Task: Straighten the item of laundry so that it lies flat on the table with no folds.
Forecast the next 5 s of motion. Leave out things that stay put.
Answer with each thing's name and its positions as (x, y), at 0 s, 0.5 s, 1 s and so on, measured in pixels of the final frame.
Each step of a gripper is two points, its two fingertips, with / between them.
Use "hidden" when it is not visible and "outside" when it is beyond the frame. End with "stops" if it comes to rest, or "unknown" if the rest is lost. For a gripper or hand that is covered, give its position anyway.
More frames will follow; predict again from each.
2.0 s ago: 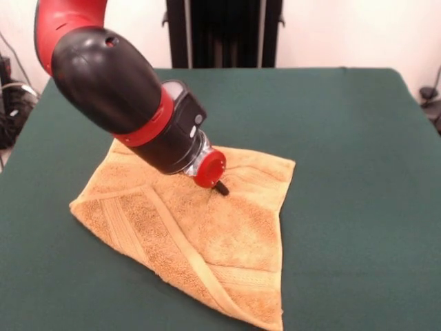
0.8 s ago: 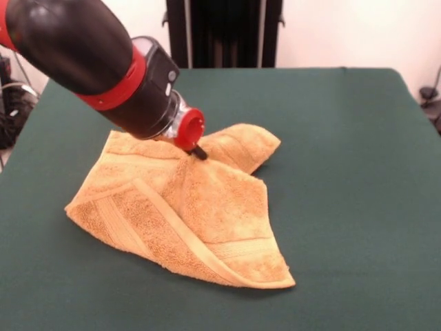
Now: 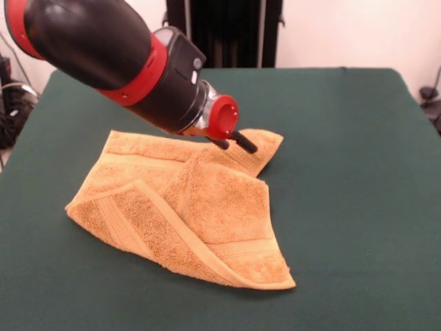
gripper: (250, 150)/(229, 147) (240, 145)/(221, 142) (239, 155)/(220, 152) (230, 176)/(212, 172) (249, 184)/(232, 180) (275, 186)/(258, 182) (292, 203)/(275, 197) (303, 188)/(283, 184) (301, 181)/(281, 177) (303, 157)/(282, 154) (298, 144)/(276, 143)

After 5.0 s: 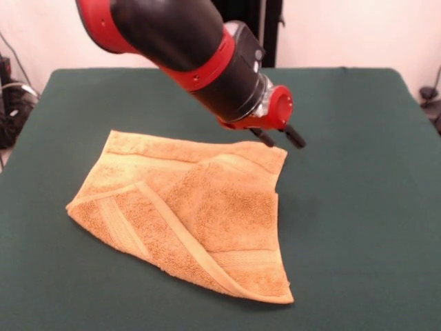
orange towel: (189, 208) (189, 208) (189, 209) (190, 209) (199, 212) (217, 211) (238, 202) (247, 197) (247, 196) stops
gripper: (298, 144)/(276, 143) (271, 159)/(250, 157) (265, 162)/(247, 159) (266, 166)/(251, 163) (279, 167)/(266, 164) (303, 168)/(288, 165) (334, 162)/(315, 160) (341, 158)/(321, 157) (340, 157)/(319, 156) (340, 155)/(319, 154) (338, 146)/(317, 145)

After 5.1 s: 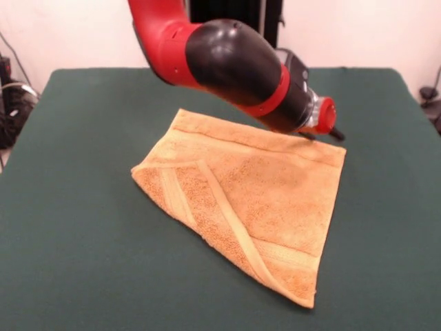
gripper: (338, 145)/(317, 144) (338, 114)/(317, 114) (315, 97)/(293, 97) (266, 65)/(242, 59) (215, 46)/(189, 31) (204, 58)/(177, 38) (230, 114)/(204, 97) (235, 141)/(211, 126) (242, 167)/(218, 153) (246, 210)/(221, 197) (226, 247)/(201, 234)

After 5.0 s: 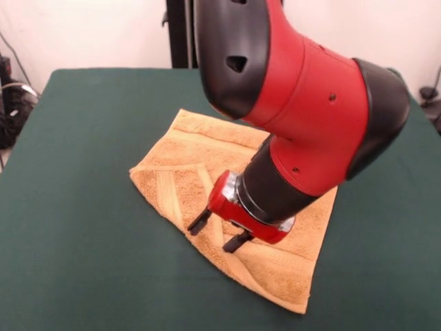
orange towel: (246, 196) (245, 196) (245, 196) (244, 196) (242, 195) (232, 192) (218, 190) (205, 189) stops
gripper: (224, 248)/(199, 235) (217, 242)/(192, 227) (212, 235)/(188, 220) (207, 227)/(184, 212) (197, 229)/(174, 214) (173, 223)/(150, 207) (145, 216)/(123, 200) (121, 212)/(99, 196) (83, 196)/(61, 178) (60, 172)/(35, 148) (95, 164)/(70, 141)

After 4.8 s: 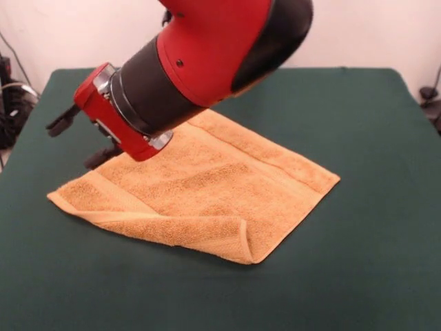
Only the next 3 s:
gripper: (84, 164)/(58, 139) (122, 174)/(98, 154) (160, 186)/(137, 169) (188, 189)/(166, 174) (196, 203)/(173, 189) (200, 218)/(175, 203) (202, 228)/(177, 214)

